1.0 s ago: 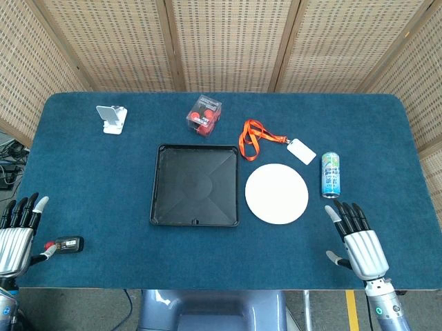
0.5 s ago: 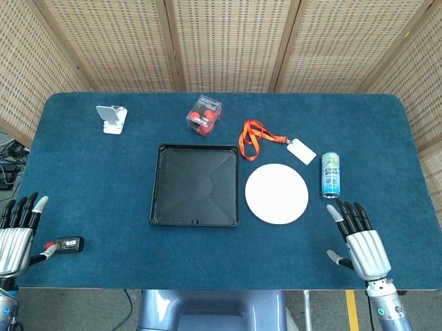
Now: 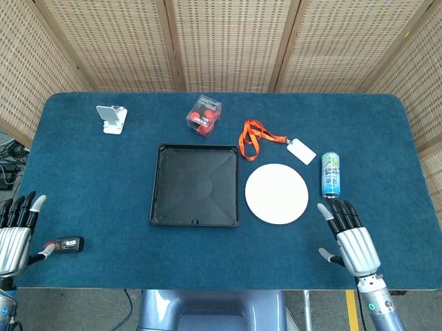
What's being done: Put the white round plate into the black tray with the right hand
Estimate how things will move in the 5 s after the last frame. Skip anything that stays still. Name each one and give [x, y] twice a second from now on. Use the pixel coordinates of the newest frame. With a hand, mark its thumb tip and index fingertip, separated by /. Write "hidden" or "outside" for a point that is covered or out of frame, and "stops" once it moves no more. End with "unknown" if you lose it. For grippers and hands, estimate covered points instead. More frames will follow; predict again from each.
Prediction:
white round plate: [276, 194] [276, 194] [276, 194] [276, 194] [276, 194] [276, 194] [276, 194] [276, 193] [279, 191] [286, 187] [286, 185]
right robot hand: [320, 250]/[318, 205] [302, 234]/[298, 197] [297, 229]/[293, 193] [291, 228]/[288, 193] [287, 224]/[285, 192] [285, 222]/[281, 195] [285, 221]/[282, 204] [285, 221]/[285, 209] [286, 220]/[287, 210] [286, 215]/[288, 208] [287, 212]/[289, 206]

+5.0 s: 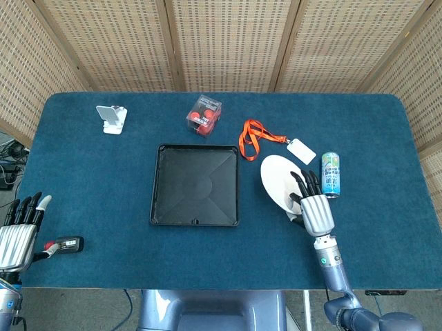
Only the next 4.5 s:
white round plate: [286, 185] [272, 170] [238, 165] [209, 174] [198, 178] [195, 182] [202, 184] stops
left robot hand: [57, 245]/[50, 197] [56, 244]/[47, 195] [53, 241]/[43, 193] [48, 241]/[36, 191] [47, 241]/[35, 192] [45, 242]/[33, 193] [47, 244]/[35, 195] [49, 243]/[37, 194] [51, 244]/[40, 195] [52, 245]/[43, 196]
right robot hand: [287, 212]/[289, 206] [274, 201]/[277, 196] [243, 197]/[245, 191] [217, 203]/[218, 198] [204, 205]/[206, 200] [202, 206]/[201, 193] [212, 209]/[201, 169] [227, 206]/[217, 165] [268, 217]/[261, 174] [308, 234]/[305, 190]

